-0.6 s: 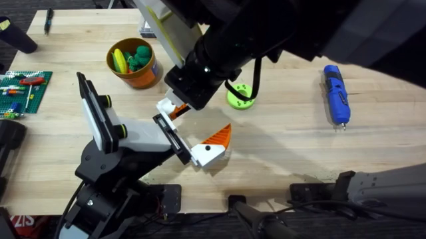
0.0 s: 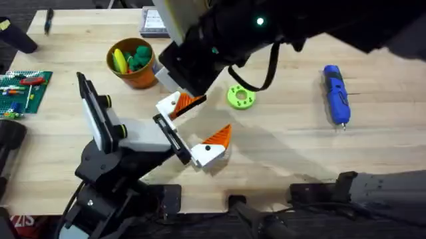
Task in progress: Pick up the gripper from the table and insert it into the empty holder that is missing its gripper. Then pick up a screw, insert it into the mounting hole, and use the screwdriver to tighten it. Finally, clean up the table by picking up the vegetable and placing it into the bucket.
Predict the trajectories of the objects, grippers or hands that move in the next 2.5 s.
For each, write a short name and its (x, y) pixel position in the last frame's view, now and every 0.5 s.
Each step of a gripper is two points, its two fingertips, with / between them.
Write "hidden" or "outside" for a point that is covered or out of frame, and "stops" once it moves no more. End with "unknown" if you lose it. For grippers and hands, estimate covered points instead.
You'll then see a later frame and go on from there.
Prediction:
right gripper: (182, 94)/(164, 81) (181, 101)/(165, 89) (180, 107)/(166, 96) (178, 110)/(165, 99) (176, 111)/(164, 101) (174, 110)/(161, 97)

